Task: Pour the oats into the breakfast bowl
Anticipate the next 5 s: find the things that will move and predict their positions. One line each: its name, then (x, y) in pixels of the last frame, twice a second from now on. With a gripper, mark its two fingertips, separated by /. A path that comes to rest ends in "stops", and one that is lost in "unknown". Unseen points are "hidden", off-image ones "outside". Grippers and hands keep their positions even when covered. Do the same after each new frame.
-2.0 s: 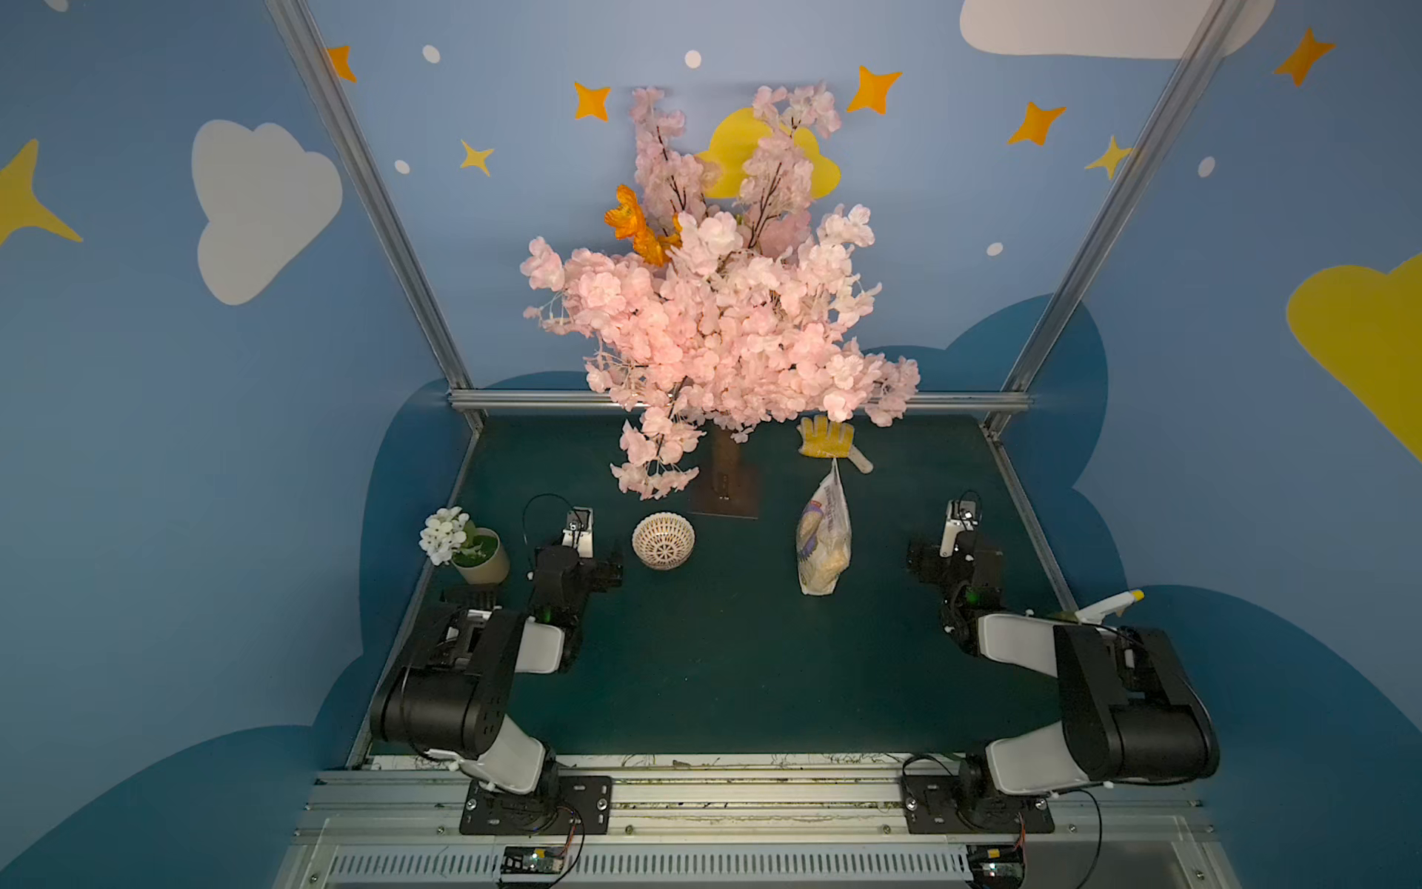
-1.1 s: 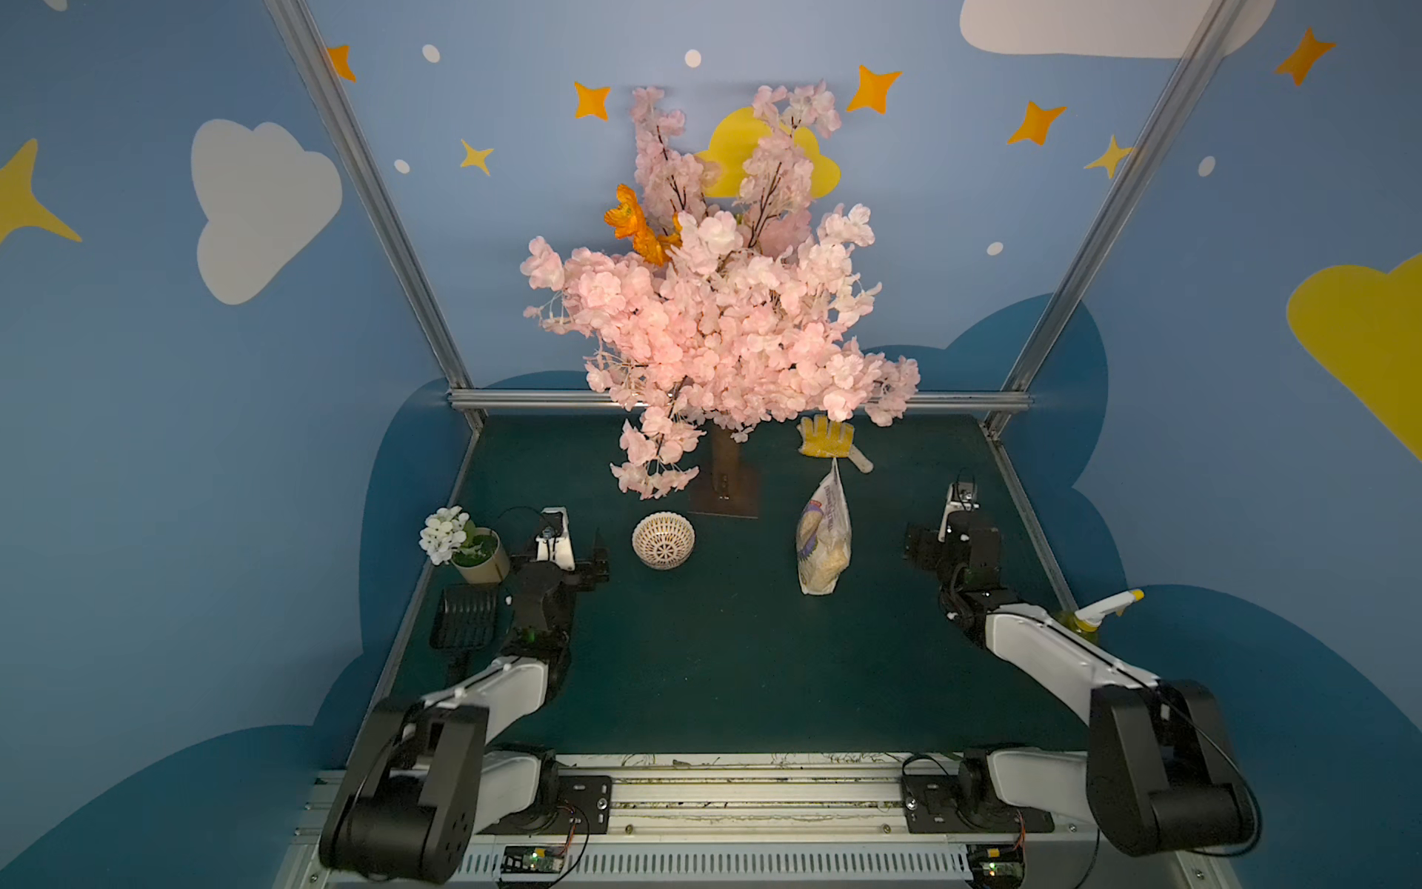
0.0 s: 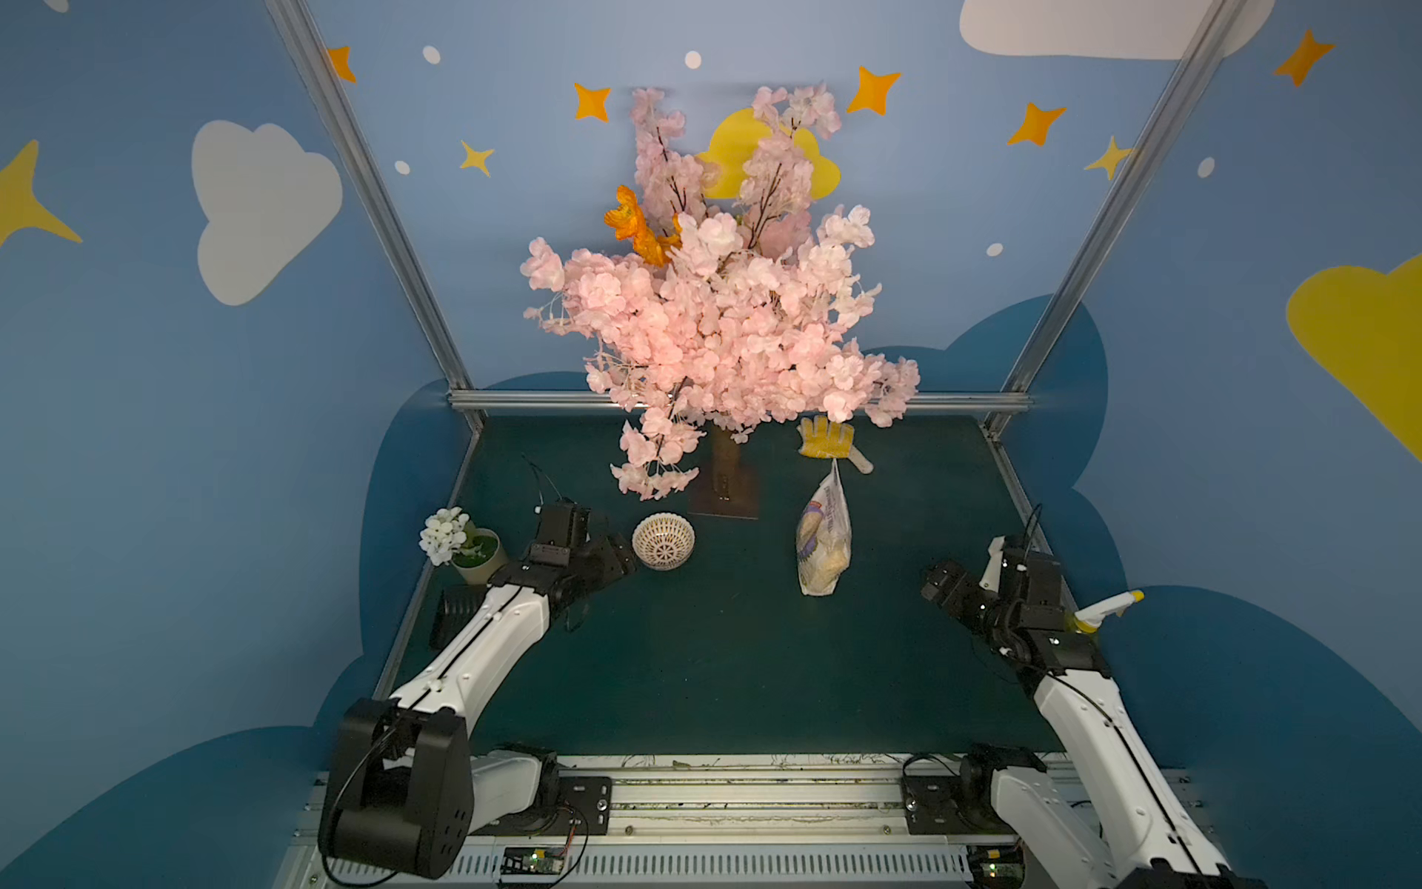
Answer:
white patterned bowl: (662, 540) (662, 540) (662, 538) (679, 587) (696, 636) (696, 658) stops
plastic bag of oats: (822, 536) (822, 536) (822, 536) (822, 536) (822, 536) (822, 536) (822, 536) (822, 536) (821, 544) (817, 565) (813, 594)
robot's left gripper: (599, 567)/(636, 547) (626, 544)/(647, 530) (644, 544)/(646, 543) (651, 556)/(653, 555) (675, 643)/(678, 643) (667, 654)/(670, 653) (655, 647)/(681, 646) (640, 646)/(670, 645) (623, 659)/(665, 655) (616, 652)/(666, 648) (638, 631)/(685, 632)
robot's right gripper: (923, 568)/(966, 598) (898, 566)/(944, 587) (894, 567)/(940, 586) (892, 569)/(939, 587) (887, 571)/(934, 587) (881, 571)/(929, 586) (881, 566)/(931, 580) (850, 524)/(905, 527) (834, 512)/(849, 510) (837, 528)/(837, 528) (824, 582)/(825, 582)

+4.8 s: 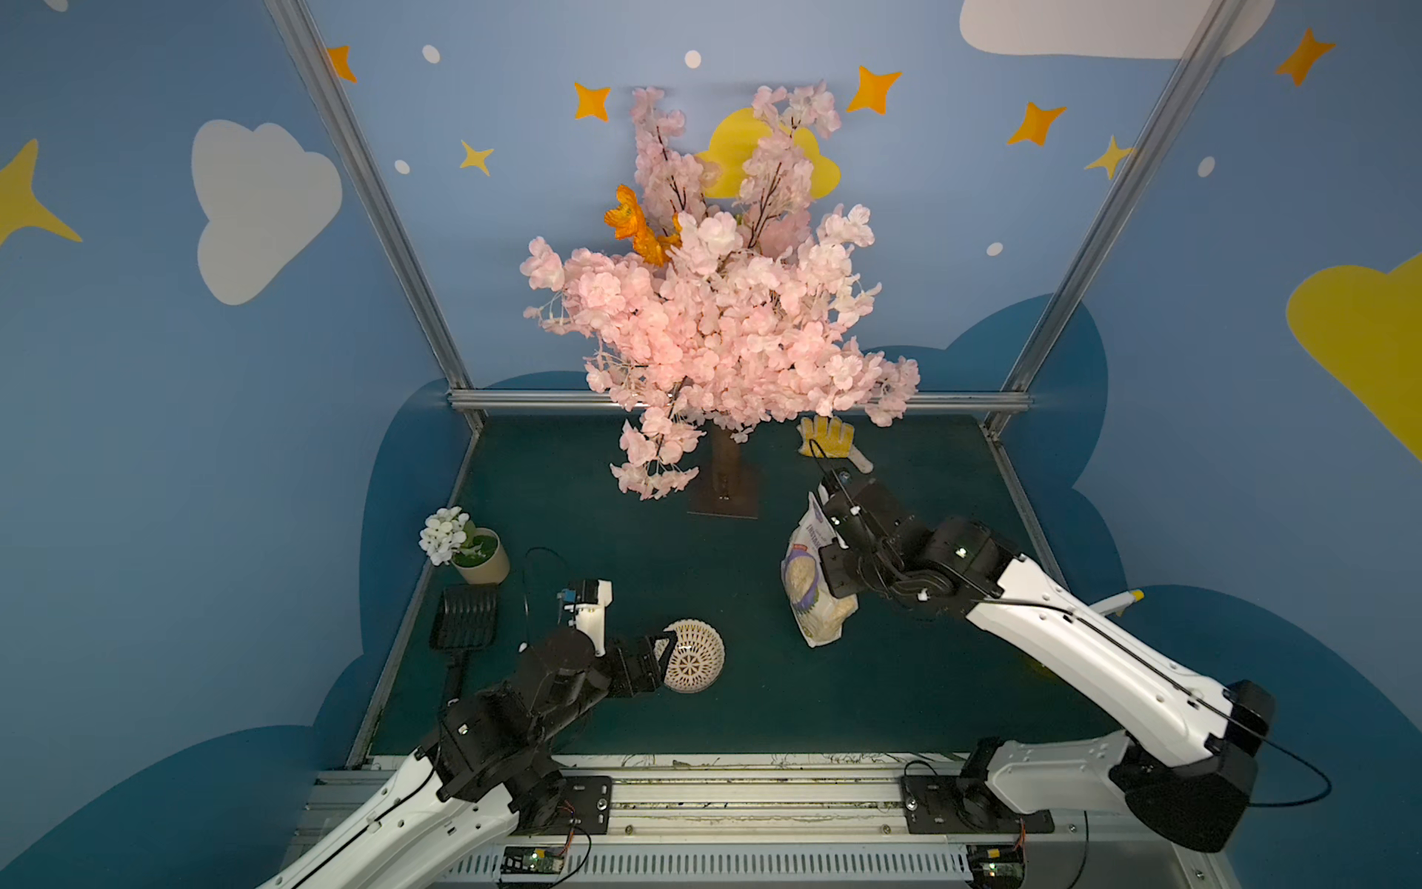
plastic bag of oats: (815, 578) (811, 618) (806, 636) stops
robot's left gripper: (631, 637)/(679, 637) (642, 631)/(684, 627) (658, 629)/(692, 622) (704, 617)/(731, 614) (756, 601)/(780, 600) (772, 603)/(795, 602) (780, 607)/(802, 605) (783, 607)/(805, 606) (783, 607)/(806, 606) (792, 604)/(813, 602) (813, 599)/(824, 597)
robot's right gripper: (834, 553)/(835, 553) (820, 611)/(821, 611) (808, 609)/(821, 605) (877, 601)/(897, 599) (845, 592)/(857, 592) (824, 616)/(830, 614) stops

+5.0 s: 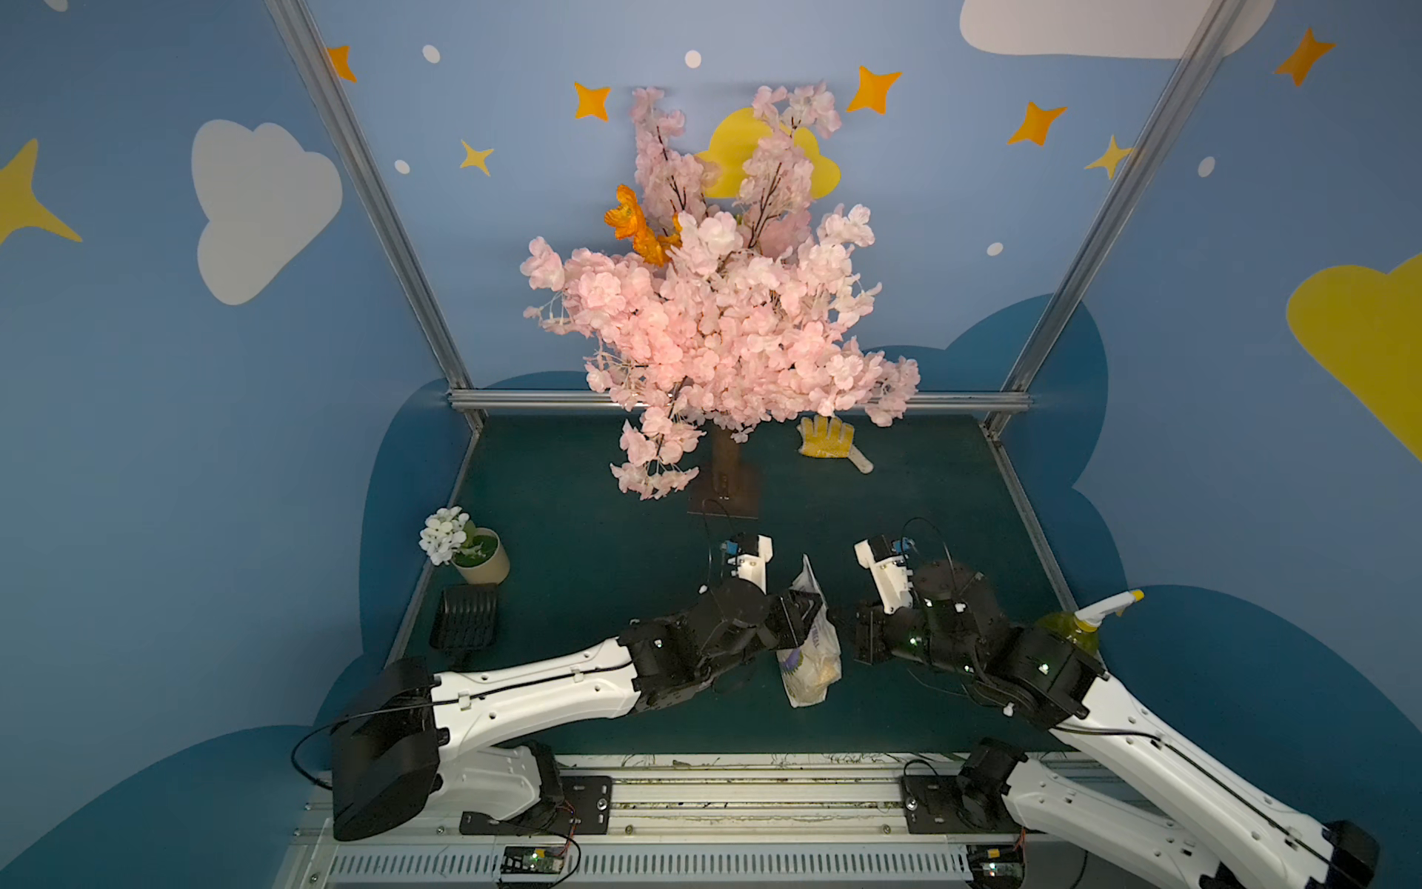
robot's right gripper: (829, 612)/(829, 612) (829, 611)/(829, 611) (834, 610)/(834, 610) (835, 609)/(835, 609) (835, 611)/(835, 611) (837, 610)/(837, 610) (840, 609)/(840, 609) (849, 601)/(849, 601) stops

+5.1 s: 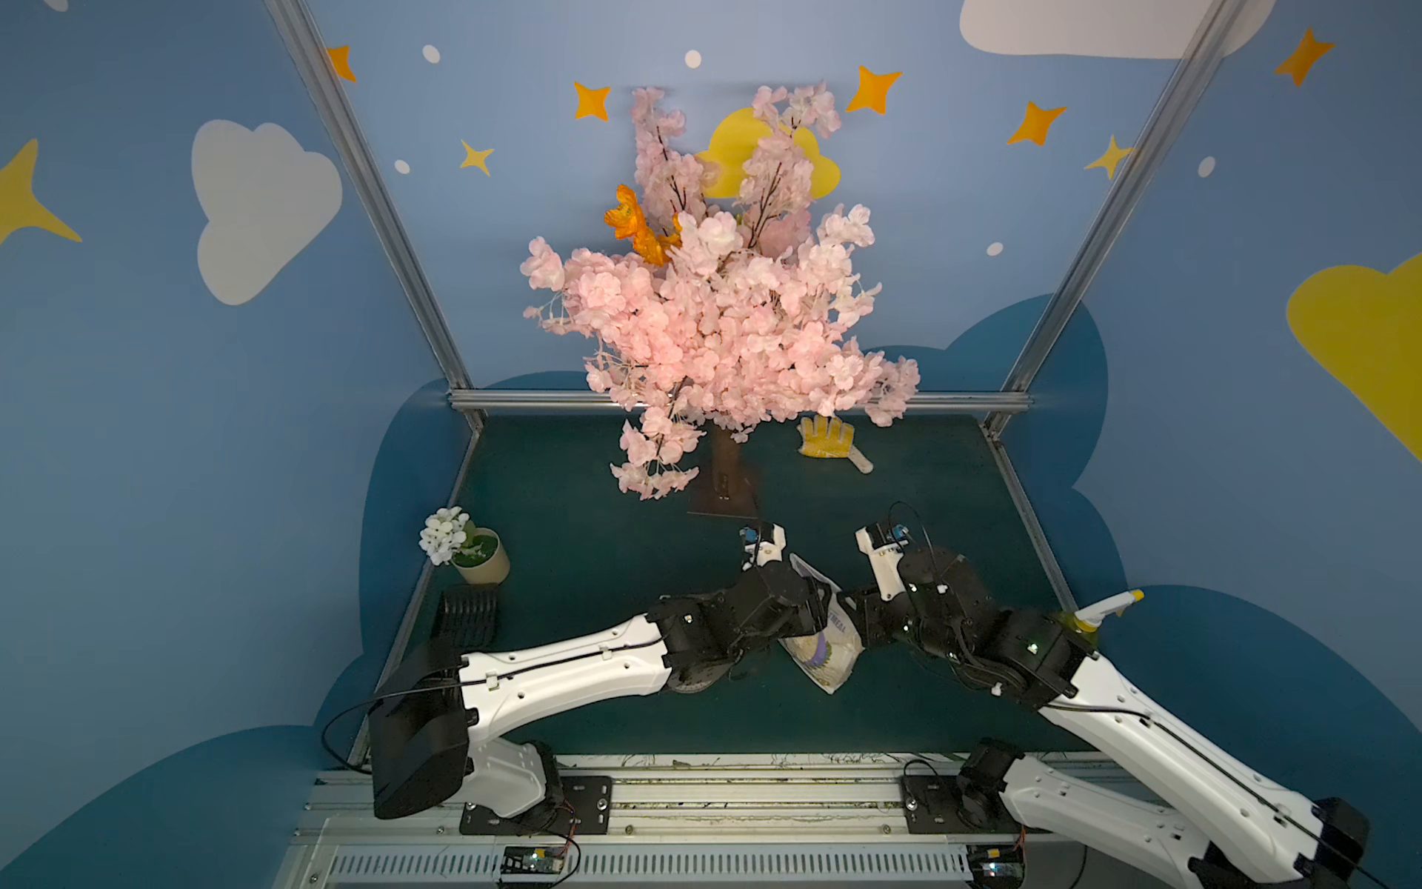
plastic bag of oats: (820, 627) (822, 627) (822, 627) (821, 627) (820, 628) (817, 622) (812, 611) (807, 605) (802, 606) (798, 607) (789, 607)
robot's left gripper: (802, 589)/(832, 586) (802, 589)/(833, 585) (804, 588)/(834, 584) (804, 589)/(835, 585) (811, 578)/(837, 573) (817, 583)/(821, 583) (817, 573)/(817, 573) (794, 570)/(794, 570) (790, 565)/(790, 565) stops
robot's right gripper: (838, 595)/(849, 592) (843, 591)/(854, 588) (845, 587)/(857, 584) (842, 593)/(849, 591) (838, 597)/(838, 597) (838, 599)/(838, 598) (853, 563)/(853, 563) (829, 569)/(857, 562) (824, 635)/(870, 618) (831, 655)/(880, 642) (799, 667)/(844, 640)

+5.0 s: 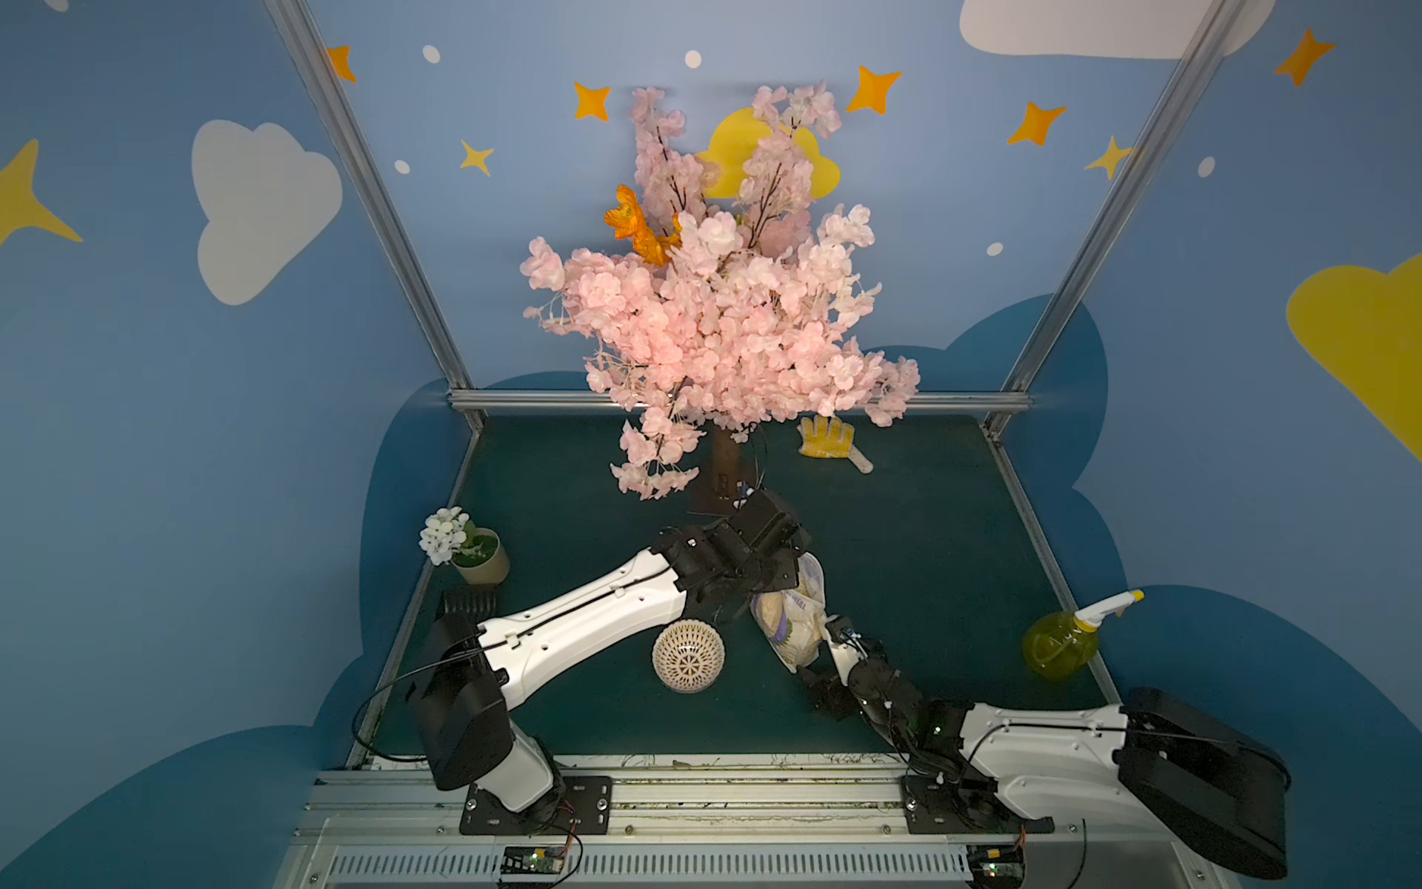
robot's left gripper: (786, 559)/(786, 559) (779, 552)/(779, 552) (775, 556)/(775, 556) (772, 555)/(772, 555) (766, 556)/(766, 556) (740, 571)/(750, 569) (713, 561)/(732, 556) (674, 584)/(701, 578) (672, 609)/(698, 602) (683, 621)/(707, 612) (692, 627)/(713, 613)
robot's right gripper: (799, 667)/(844, 640) (775, 667)/(817, 635) (769, 655)/(812, 625) (756, 630)/(799, 603) (761, 612)/(769, 607) (756, 620)/(767, 611) (783, 613)/(794, 602) (808, 609)/(815, 595) (819, 626)/(821, 612) (815, 626)/(813, 612) (811, 621)/(807, 608)

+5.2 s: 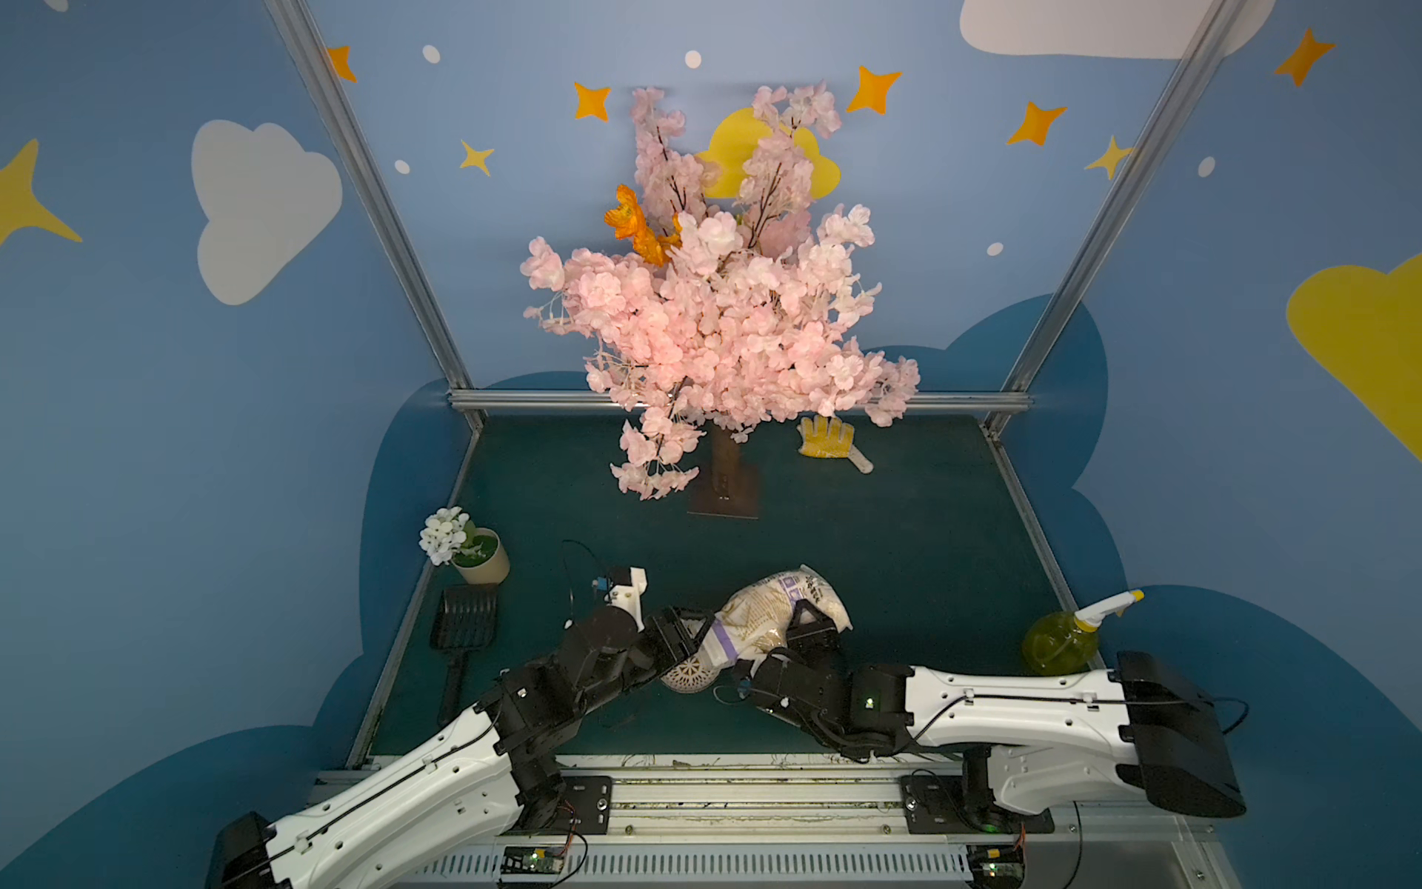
robot's left gripper: (695, 630)/(717, 615) (695, 637)/(715, 621) (695, 638)/(711, 624) (698, 638)/(706, 631) (701, 635)/(702, 635) stops
robot's right gripper: (807, 618)/(804, 605) (802, 613)/(797, 601) (797, 606)/(792, 594) (798, 608)/(791, 598) (792, 605)/(785, 596) stops

